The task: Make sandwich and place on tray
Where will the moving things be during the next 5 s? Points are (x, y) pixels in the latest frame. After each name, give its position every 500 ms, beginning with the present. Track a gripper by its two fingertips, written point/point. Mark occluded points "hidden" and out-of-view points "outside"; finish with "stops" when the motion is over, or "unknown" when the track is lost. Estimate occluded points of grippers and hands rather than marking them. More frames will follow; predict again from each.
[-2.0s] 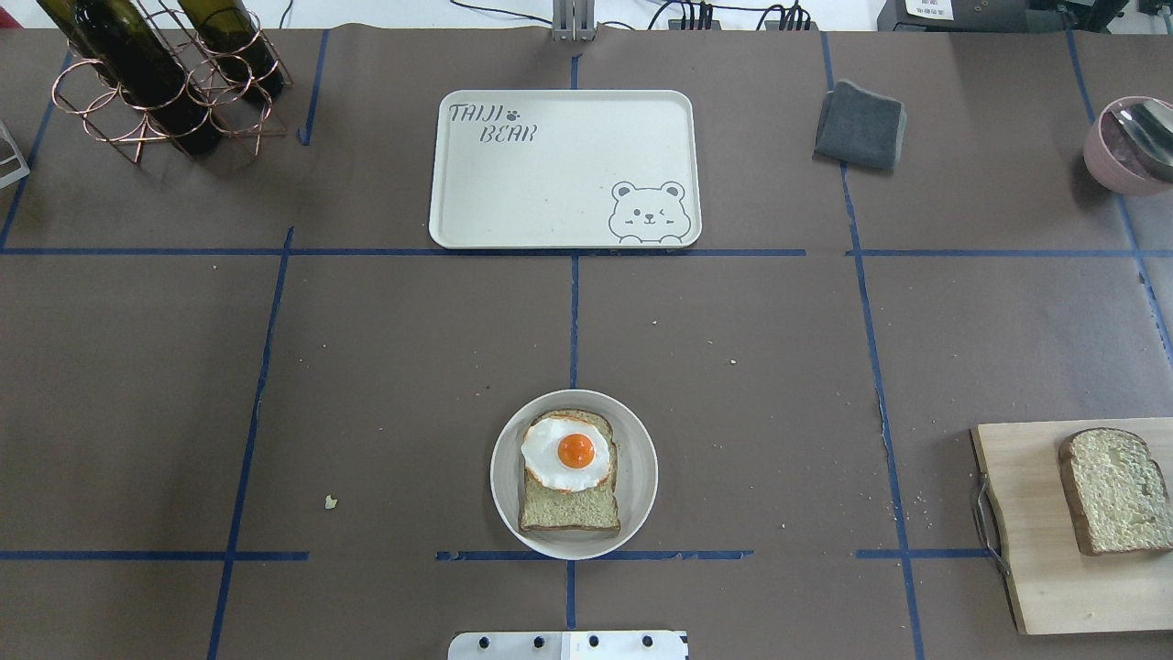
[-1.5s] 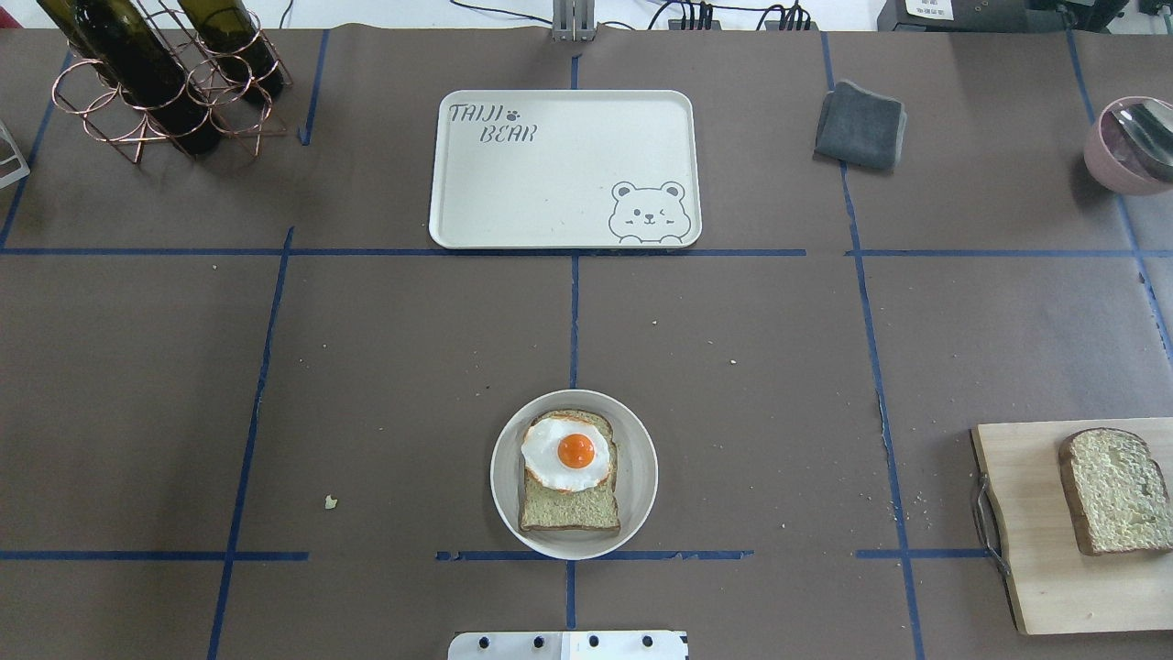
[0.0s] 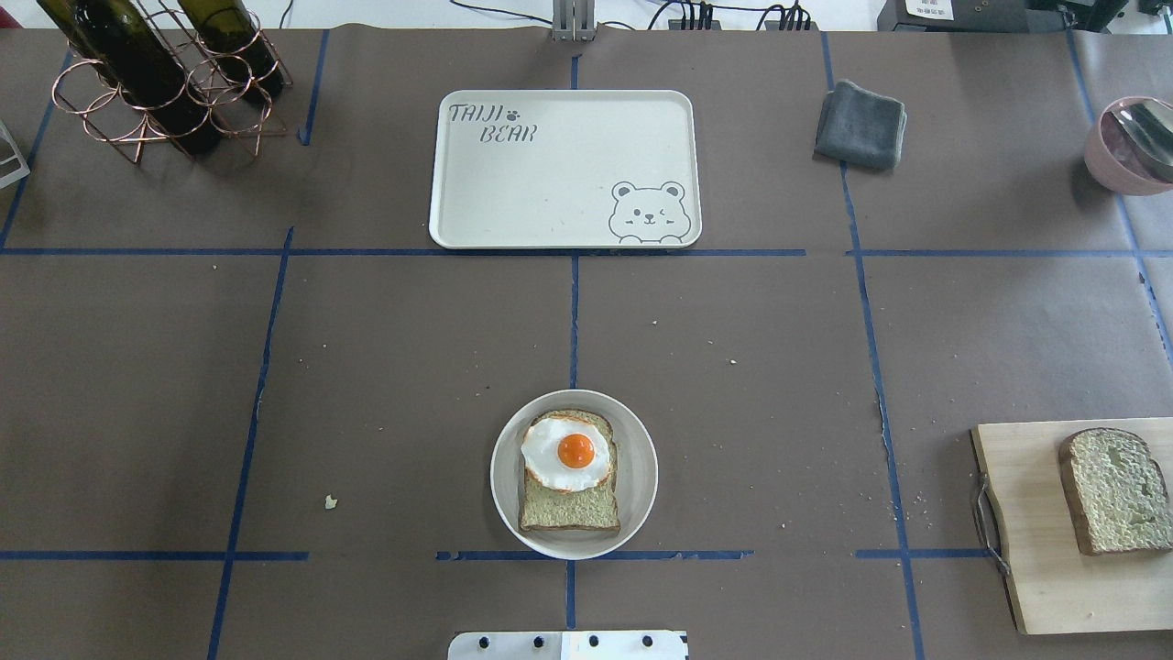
plain bread slice: (1118, 491) (1118, 491) (1118, 491) (1118, 491) (1118, 491) (1118, 491) (1118, 491) (1108, 494) (1087, 494) (1025, 461) (889, 370)
robot's right gripper: outside (1160, 356)/outside (1152, 423)/outside (1136, 448)/(1171, 442) (1125, 468)/(1155, 463) (1128, 477)/(1156, 472) (1121, 475)/(1145, 471) (1126, 474)/(1129, 473) (1115, 481)/(1117, 480) (1070, 439)/(1071, 439) (929, 342)/(930, 342)

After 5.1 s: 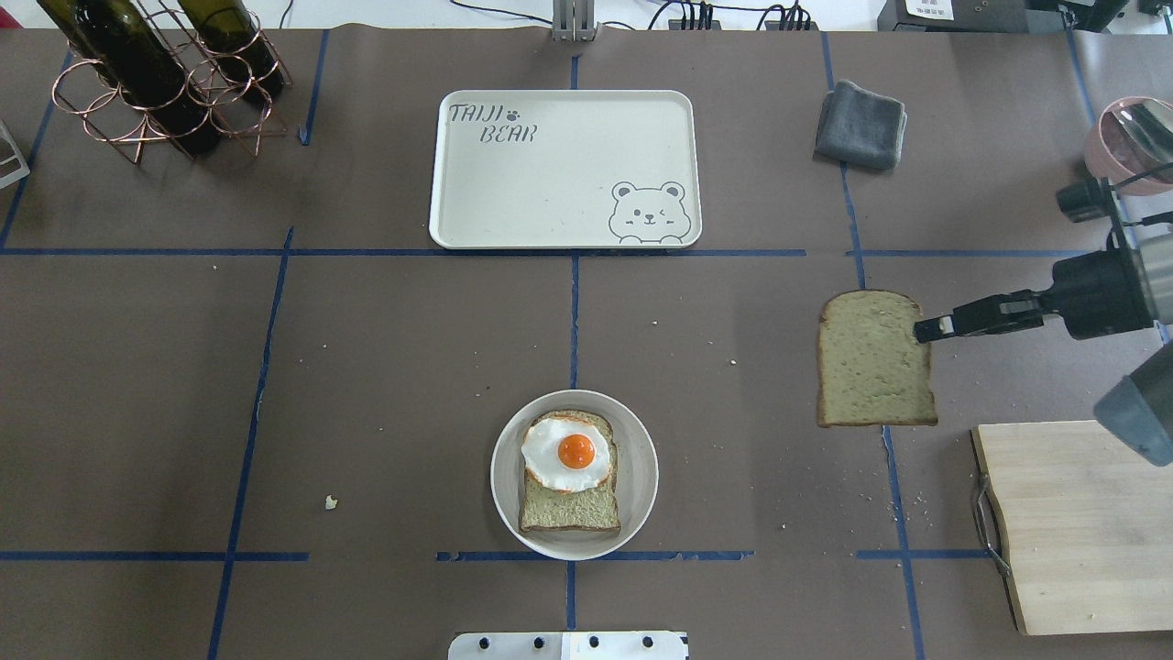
plain bread slice: (874, 359) (670, 361) (564, 431) (555, 455) (569, 456) stops
robot's left gripper: outside outside outside outside outside outside outside outside outside (214, 220)/(262, 248) (366, 360)/(429, 368)
robot's right gripper: (907, 335)/(908, 335) (706, 332)/(708, 332) (594, 415)/(596, 415) (589, 436)/(592, 436) (606, 439)/(609, 438) (610, 409)/(652, 408) (692, 316)/(755, 319) (852, 255)/(915, 245) (1105, 263)/(1165, 242) outside outside

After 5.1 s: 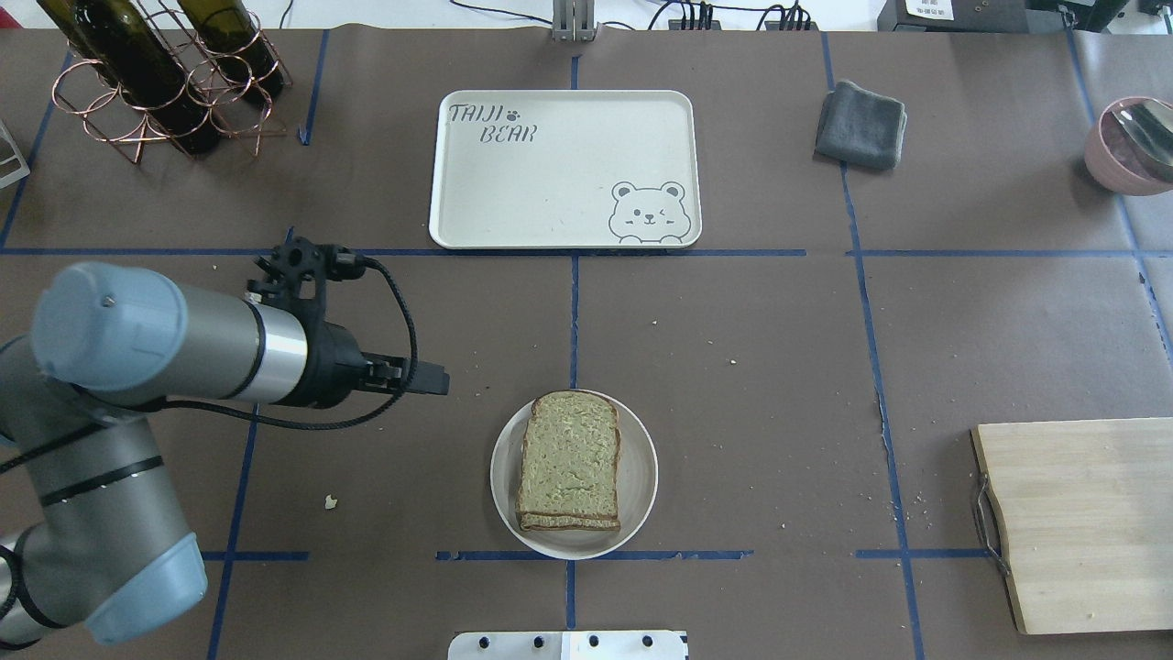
plain bread slice: (570, 457) (570, 457) (570, 457) (570, 457) (571, 457) (577, 458) (581, 435) (576, 333) (566, 215) (579, 152) (584, 139)
round white plate: (574, 475) (574, 475) (574, 475) (574, 475) (575, 475) (579, 476) (580, 451) (569, 345) (555, 224) (571, 154) (578, 145)
bread slice with fried egg: (570, 471) (570, 471) (570, 471) (570, 471) (571, 471) (575, 473) (576, 450) (564, 346) (551, 226) (568, 159) (574, 150)
robot's left gripper: (378, 372)/(441, 378) (452, 431)/(494, 427) (473, 464)/(507, 460) (487, 482)/(511, 480) (497, 485)/(509, 484) (502, 485)/(507, 484) (509, 465)/(512, 464) (493, 355)/(497, 355) (480, 224)/(483, 223) (501, 159)/(504, 158) (509, 147)/(513, 146)

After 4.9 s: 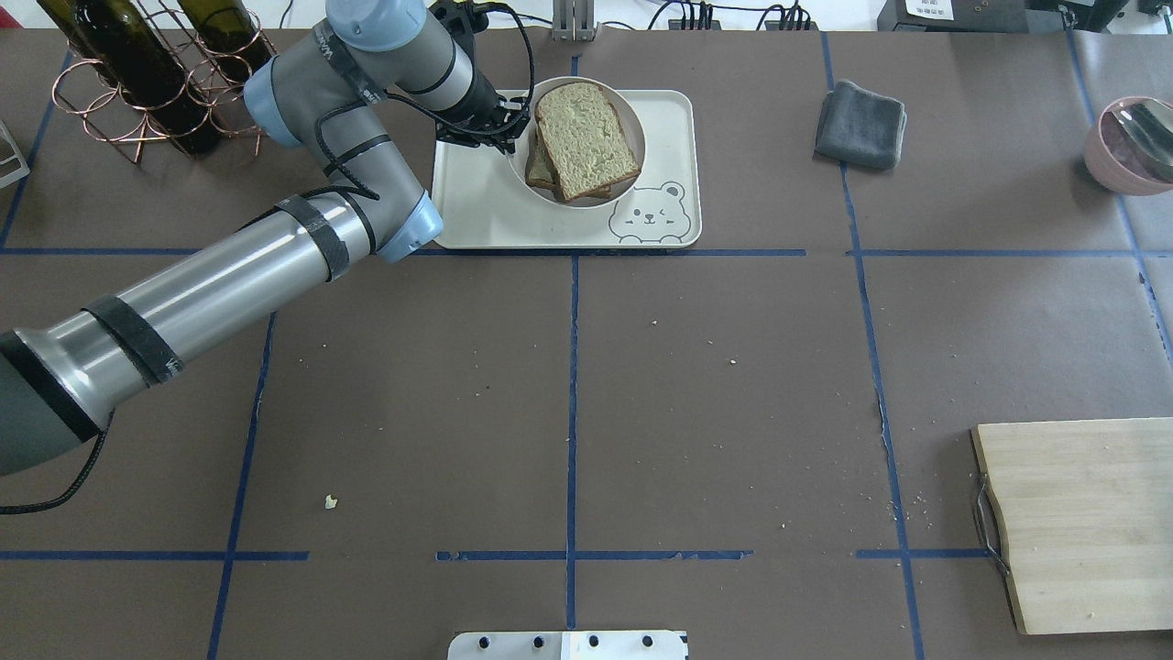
robot's left gripper: (510, 148)/(513, 147) (493, 142)/(522, 139) (429, 119)/(490, 118) (276, 118)/(343, 134) (16, 137)/(84, 167) outside outside outside outside stops

